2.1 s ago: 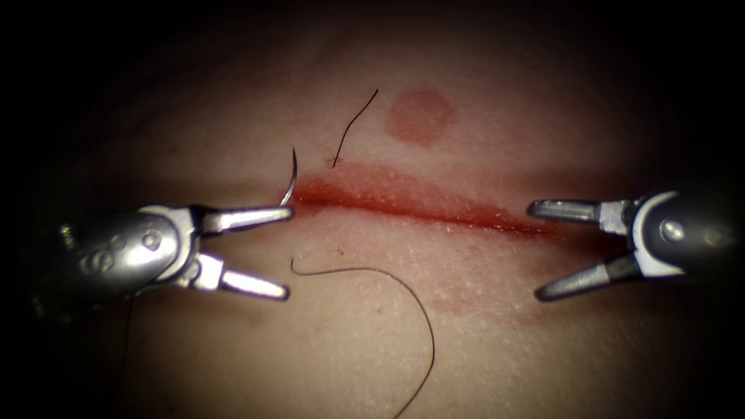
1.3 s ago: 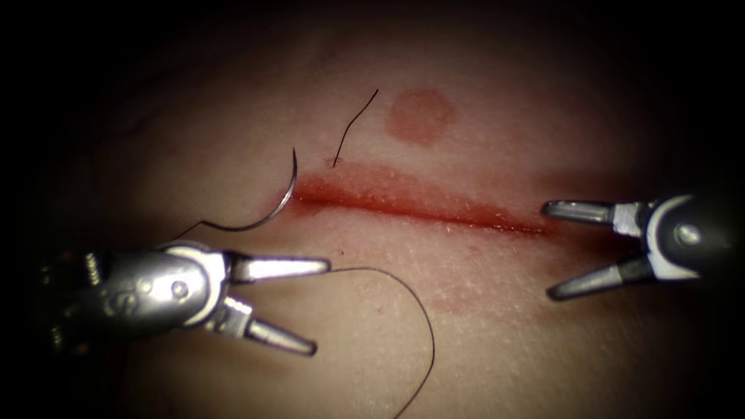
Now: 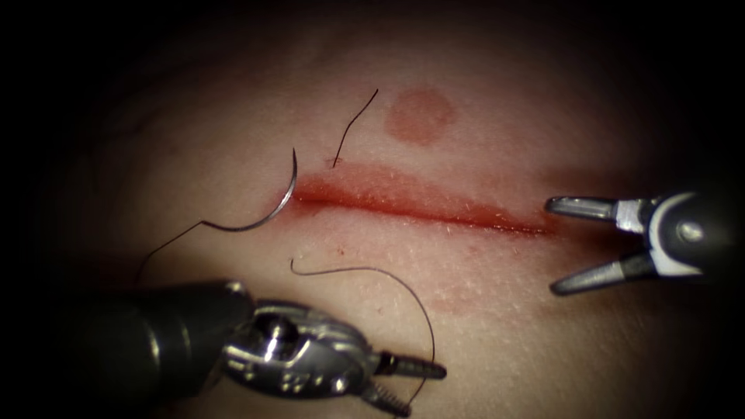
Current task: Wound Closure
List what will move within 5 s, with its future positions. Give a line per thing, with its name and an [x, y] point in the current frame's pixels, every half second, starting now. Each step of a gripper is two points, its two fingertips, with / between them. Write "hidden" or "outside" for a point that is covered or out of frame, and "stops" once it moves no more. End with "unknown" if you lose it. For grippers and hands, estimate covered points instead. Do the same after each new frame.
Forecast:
black suture thread: [382, 272] [382, 272] [382, 272] [382, 272] [382, 273] [383, 275] [384, 278] [385, 277] [385, 276] [358, 275] [323, 274]
left gripper: [445, 374]/[409, 412] [450, 371]/[416, 407] [442, 367]/[410, 399] [440, 373]/[407, 402] [437, 375]/[405, 402] [437, 378]/[406, 402] [444, 382]/[417, 403] [453, 382]/[436, 399] [463, 383]/[455, 394] [433, 361]/[429, 373] [395, 334]/[392, 347]
right gripper: [546, 205]/[552, 287] [544, 206]/[550, 289] [543, 206]/[549, 290] [542, 207]/[548, 291] [542, 207]/[548, 291] [542, 207]/[548, 291] [542, 207]/[548, 291] [542, 207]/[548, 291] [542, 207]/[548, 291] [526, 209]/[531, 293] [505, 212]/[510, 294]

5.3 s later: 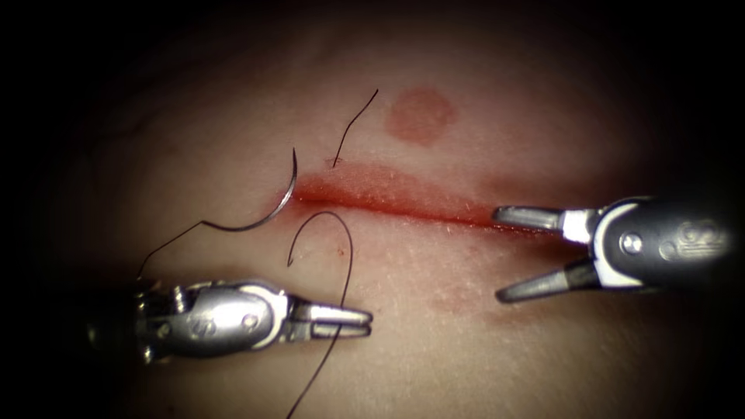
black suture thread: [303, 274] [243, 278] [215, 284] [213, 283] [218, 285] [237, 288] [270, 285] [269, 280] [268, 280] [267, 286] [263, 283]
left gripper: [371, 318]/[370, 332] [296, 263]/[295, 278] [259, 265]/[259, 280] [261, 259]/[260, 276] [270, 247]/[268, 264] [279, 191]/[278, 207] [307, 158]/[305, 172] [307, 148]/[306, 162] [305, 150]/[305, 163] [304, 167]/[303, 181] [307, 152]/[306, 166]
right gripper: [492, 214]/[497, 296] [412, 225]/[416, 304] [361, 213]/[360, 224] [277, 180]/[276, 192] [207, 217]/[206, 228] [217, 255]/[217, 265] [230, 265]/[230, 274] [223, 269]/[223, 279] [230, 263]/[230, 273] [251, 244]/[252, 258] [224, 254]/[229, 290]

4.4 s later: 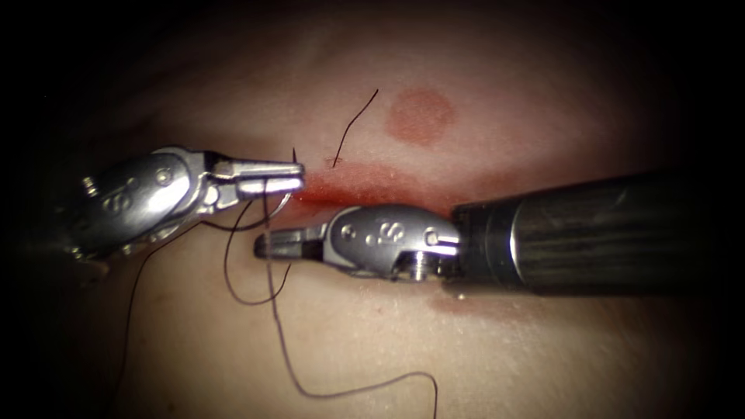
black suture thread: [268, 286] [264, 284] [259, 281] [258, 276] [261, 278] [267, 280] [276, 281] [254, 255] [239, 240] [265, 274] [250, 278]
left gripper: [304, 170]/[303, 184] [306, 155]/[306, 169] [309, 140]/[309, 154] [291, 134]/[291, 148] [274, 151]/[274, 165] [269, 167]/[269, 180] [278, 175]/[278, 187] [275, 192]/[275, 203] [269, 233]/[268, 245] [272, 283]/[271, 294] [282, 285]/[281, 298]
right gripper: [256, 242]/[256, 251] [230, 252]/[233, 284] [203, 261]/[211, 316] [197, 279]/[209, 342] [224, 270]/[238, 335] [239, 259]/[252, 326] [237, 246]/[246, 316] [253, 219]/[256, 294] [276, 177]/[272, 250] [293, 142]/[279, 208] [269, 170]/[259, 234]

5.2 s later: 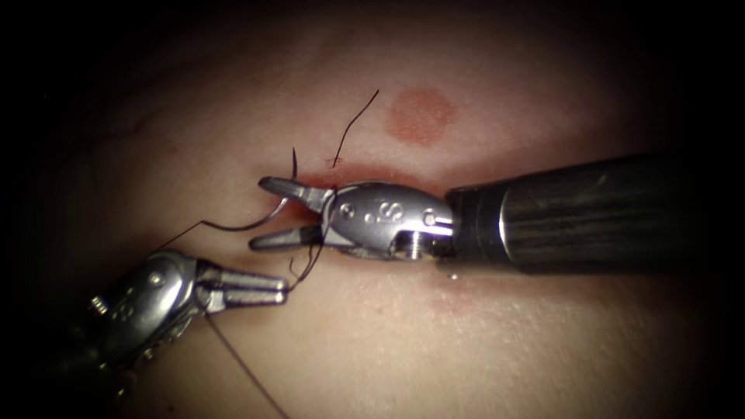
black suture thread: [244, 280] [251, 282] [270, 277] [258, 238] [247, 218] [240, 228] [233, 237] [226, 231] [218, 224] [214, 221] [211, 220]
left gripper: [286, 285]/[285, 299] [285, 212]/[284, 226] [286, 184]/[285, 198] [284, 198]/[283, 210] [288, 213]/[287, 224] [301, 228]/[300, 239] [314, 242]/[313, 254] [321, 220]/[320, 232] [328, 198]/[327, 211] [328, 187]/[326, 199] [322, 182]/[321, 194]
right gripper: [260, 182]/[250, 244] [243, 233]/[250, 300] [241, 278]/[257, 343] [249, 261]/[264, 332] [265, 235]/[272, 307] [293, 196]/[281, 260] [321, 157]/[291, 213] [340, 147]/[302, 189] [359, 138]/[313, 164] [361, 136]/[313, 155] [352, 139]/[305, 155]

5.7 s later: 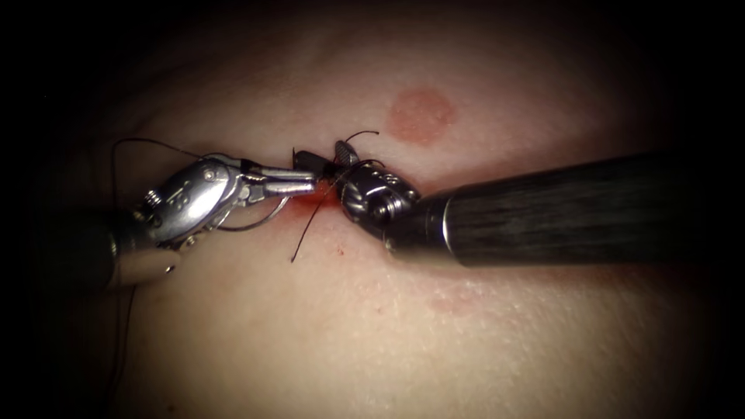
left gripper: [315, 176]/[314, 187] [309, 199]/[307, 209] [313, 196]/[312, 206] [315, 194]/[314, 205] [315, 194]/[314, 205] [314, 179]/[313, 190] stops

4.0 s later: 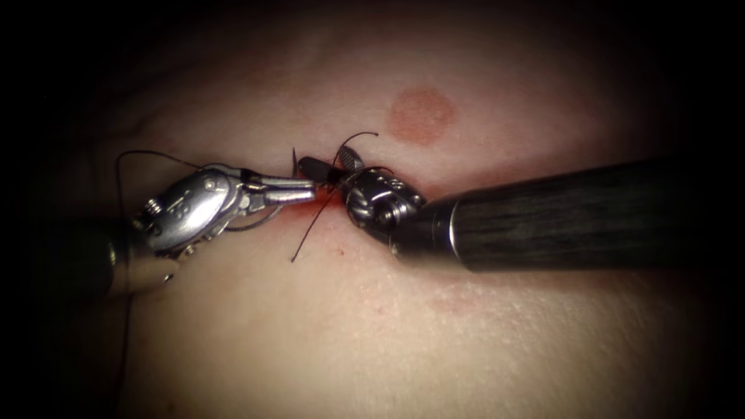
black suture thread: [211, 222] [210, 223] [209, 223] [211, 222] [216, 219] [218, 218] [217, 219] [218, 213] [221, 201] [221, 197] [221, 194]
left gripper: [315, 185]/[314, 196] [315, 185]/[314, 196] [315, 185]/[313, 196] [313, 182]/[313, 193] [317, 177]/[316, 188] [319, 177]/[318, 187] [317, 179]/[316, 189] [317, 166]/[316, 177] [319, 130]/[318, 140] [326, 87]/[325, 96] [333, 44]/[333, 52]
right gripper: [343, 148]/[299, 162] [337, 147]/[294, 164] [331, 146]/[289, 166] [345, 148]/[302, 169] [356, 143]/[314, 161] [356, 135]/[315, 149] [348, 136]/[320, 144] [332, 141]/[326, 147] [322, 148]/[316, 155] [314, 169]/[307, 176] [305, 189]/[299, 196]

